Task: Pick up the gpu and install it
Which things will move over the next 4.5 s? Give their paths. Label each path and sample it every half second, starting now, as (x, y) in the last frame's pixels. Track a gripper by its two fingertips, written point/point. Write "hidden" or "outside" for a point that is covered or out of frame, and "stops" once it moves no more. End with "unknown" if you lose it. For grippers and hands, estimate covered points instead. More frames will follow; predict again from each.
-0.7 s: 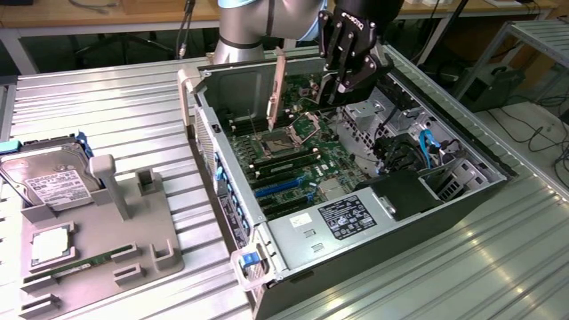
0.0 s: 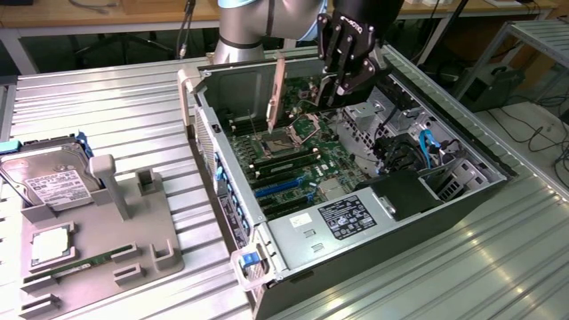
graphics card with metal bracket: (321, 92) (320, 94) (320, 96) (319, 97) (319, 99) (318, 101) (318, 103) (317, 105) stops
gripper: (327, 95)/(334, 103) (327, 97)/(333, 105) (326, 99)/(332, 107) (326, 101)/(332, 109) (325, 102)/(331, 110) (324, 104)/(331, 112) (324, 106)/(330, 114) (323, 108)/(329, 116) stops

